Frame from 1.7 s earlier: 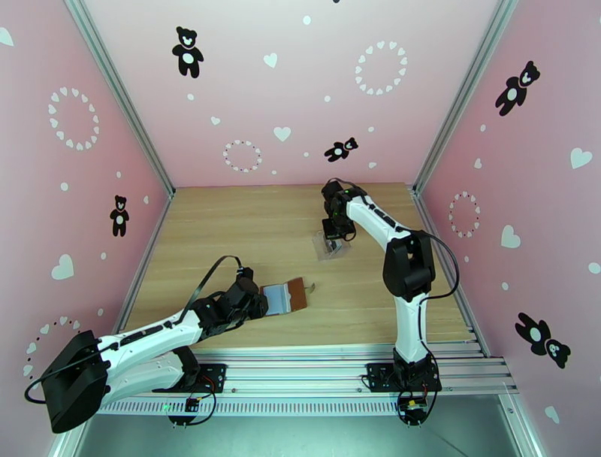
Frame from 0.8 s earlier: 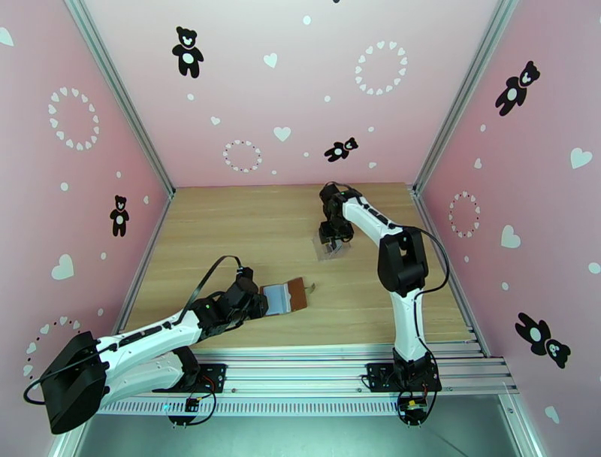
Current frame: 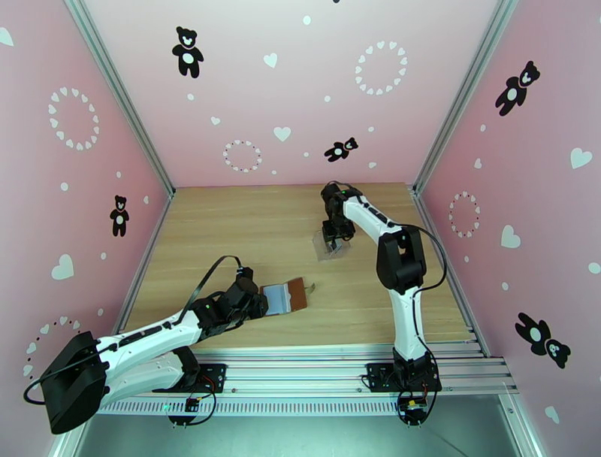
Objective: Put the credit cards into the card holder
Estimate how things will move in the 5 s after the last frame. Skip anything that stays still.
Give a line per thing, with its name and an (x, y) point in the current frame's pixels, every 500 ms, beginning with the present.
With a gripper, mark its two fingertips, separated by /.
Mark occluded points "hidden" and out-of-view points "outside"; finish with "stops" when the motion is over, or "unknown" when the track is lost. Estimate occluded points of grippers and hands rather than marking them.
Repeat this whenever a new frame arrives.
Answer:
clear plastic card box: (331, 244) (333, 244) (335, 244) (335, 244) (336, 244) (339, 243) (345, 241) (348, 240) stops
black credit card: (331, 243) (333, 243) (335, 243) (335, 243) (336, 243) (339, 242) (345, 240) (343, 243) (334, 252) (325, 260) (313, 276)
left gripper: (266, 303)/(264, 307) (266, 303)/(264, 307) (266, 303)/(264, 307) (266, 303)/(264, 307) (266, 303)/(264, 307) (266, 303)/(264, 307) (266, 303)/(264, 307) (272, 299)/(270, 303) (283, 291)/(282, 295) (295, 284)/(293, 286) (305, 283)/(303, 285)
right gripper: (329, 244)/(335, 243) (332, 242)/(338, 240) (333, 240)/(340, 238) (332, 241)/(340, 239) (334, 243)/(340, 241) (338, 242)/(342, 241) (343, 238)/(347, 237) (342, 241)/(345, 240) (336, 249)/(338, 250) (329, 258)/(331, 260) (320, 275)/(321, 277)

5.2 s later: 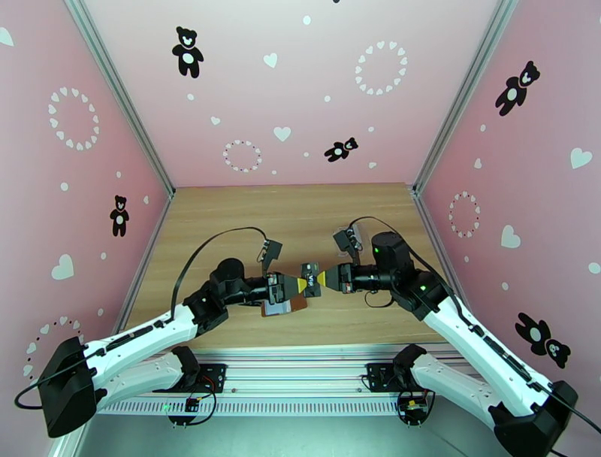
black credit card: (311, 280) (310, 280) (308, 280) (306, 281) (306, 283) (306, 285) (304, 292) (297, 301) (292, 299) (290, 298) (287, 297)
left gripper: (307, 284)/(305, 286) (302, 287)/(301, 288) (303, 287)/(301, 288) (300, 286)/(299, 287) (301, 287)/(300, 288) (301, 290)/(300, 291) (273, 302)/(270, 306) (263, 316)/(260, 321) (268, 301)/(265, 306) stops
right gripper: (316, 278)/(318, 280) (316, 278)/(318, 280) (314, 278)/(316, 280) (313, 280)/(315, 282) (311, 282)/(313, 284) (309, 285)/(311, 287) (306, 290)/(308, 291) (298, 296)/(300, 298) (294, 293)/(295, 295) (292, 292)/(293, 294) (289, 291)/(291, 293)

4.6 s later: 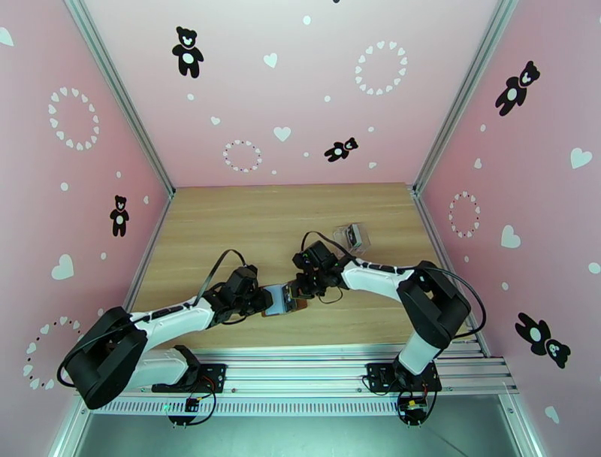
black credit card: (289, 298) (286, 297) (285, 295) (284, 295) (284, 295) (283, 294) (283, 295) (283, 295) (280, 296) (276, 296) (272, 296)
right gripper: (291, 292)/(293, 293) (288, 291)/(290, 292) (287, 290)/(289, 292) (286, 289)/(288, 291) (286, 289)/(288, 291) (285, 289)/(287, 291) (285, 290)/(286, 292) (284, 291)/(286, 292) (281, 291)/(283, 292) (277, 291)/(279, 292) (273, 291)/(275, 292)

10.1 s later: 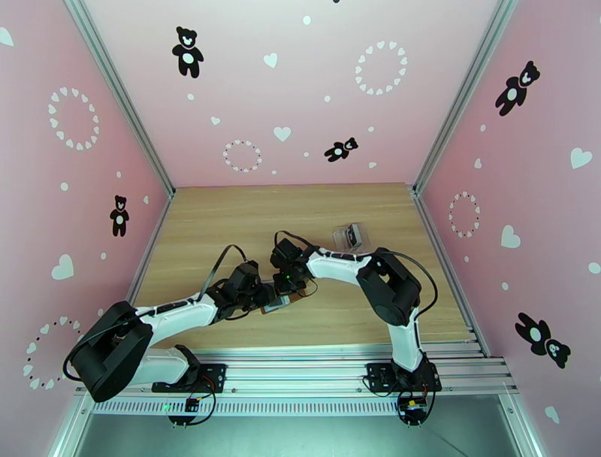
brown card holder: (281, 292) (287, 289) (294, 287) (302, 289) (308, 291) stops
black credit card: (272, 295) (280, 290) hidden hidden hidden hidden (315, 294) stops
left gripper: (275, 292)/(270, 298) (283, 283)/(279, 289) (303, 276)/(300, 283) (311, 279)/(307, 285) (317, 283)/(313, 288) (321, 284)/(317, 290) (318, 284)/(313, 291) (302, 287)/(298, 293) (285, 291)/(284, 295) stops
right gripper: (277, 293)/(280, 295) (285, 280)/(289, 283) (314, 275)/(316, 278) (319, 271)/(322, 275) (324, 269)/(326, 274) (326, 270)/(329, 275) (330, 265)/(334, 268) (338, 252)/(344, 253) (347, 239)/(355, 237) (348, 241)/(356, 239) (357, 239)/(362, 237)

